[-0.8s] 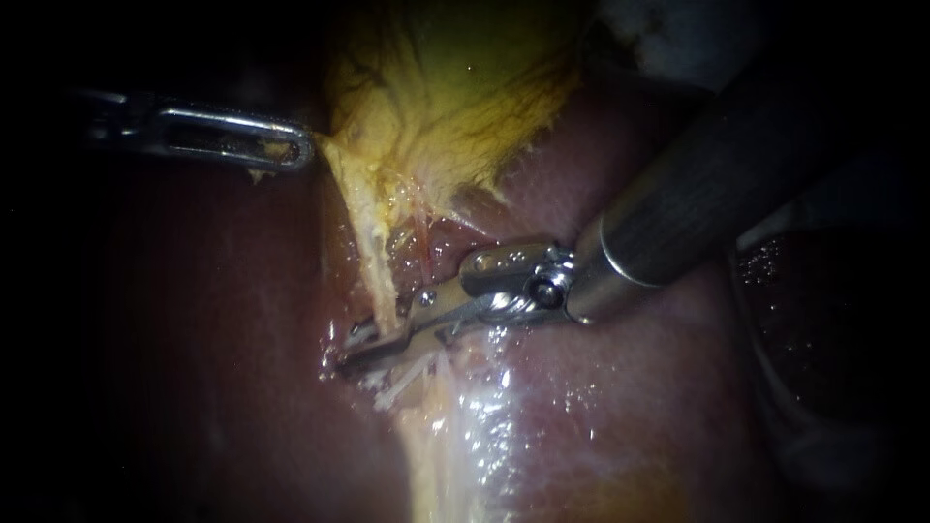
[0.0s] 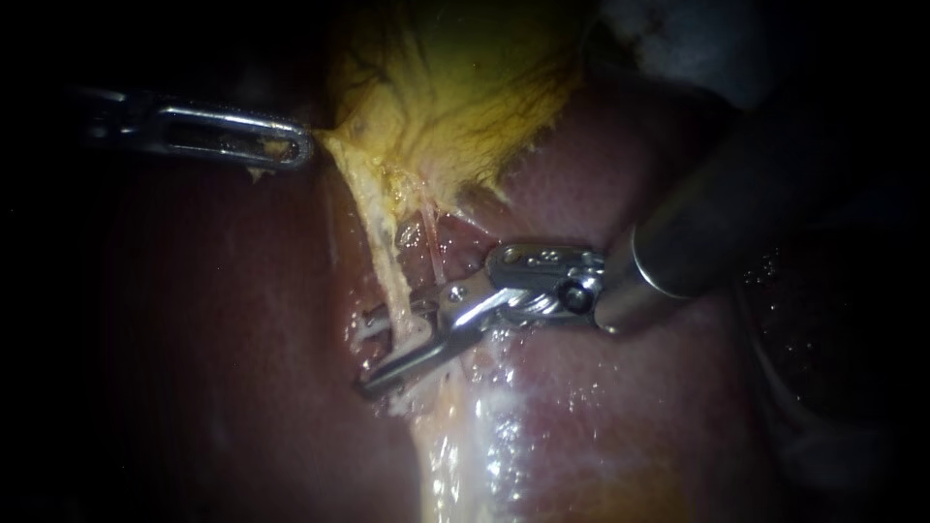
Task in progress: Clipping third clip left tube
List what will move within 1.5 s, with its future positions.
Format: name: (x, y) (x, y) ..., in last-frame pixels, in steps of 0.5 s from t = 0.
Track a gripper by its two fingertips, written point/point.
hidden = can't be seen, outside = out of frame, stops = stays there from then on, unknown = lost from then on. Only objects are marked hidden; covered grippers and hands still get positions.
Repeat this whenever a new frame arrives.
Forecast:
white surgical clip: (394, 341) (384, 338) (372, 324) (362, 301)
right gripper: (356, 324)/(363, 391) (341, 324)/(359, 385) (326, 312)/(349, 369) (317, 288)/(334, 344)

